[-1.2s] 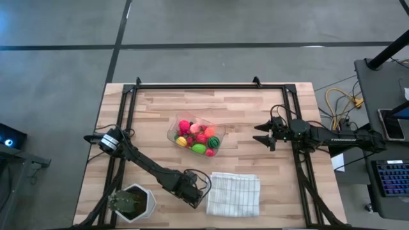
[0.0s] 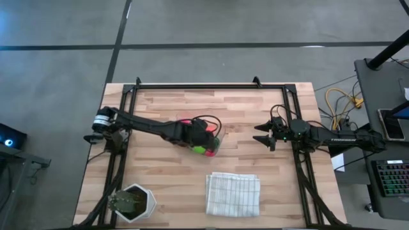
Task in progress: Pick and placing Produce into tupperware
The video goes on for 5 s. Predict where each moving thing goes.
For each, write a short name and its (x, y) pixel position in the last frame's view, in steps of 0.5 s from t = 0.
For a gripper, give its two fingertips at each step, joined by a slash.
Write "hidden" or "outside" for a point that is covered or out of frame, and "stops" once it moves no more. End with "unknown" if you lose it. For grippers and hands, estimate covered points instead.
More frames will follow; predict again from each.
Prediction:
robot's left gripper: (203, 136)/(208, 138) (208, 137)/(218, 141) (203, 137)/(211, 144) (179, 129)/(179, 137) (165, 136)/(163, 145) (159, 136)/(159, 145) (161, 139)/(162, 148) stops

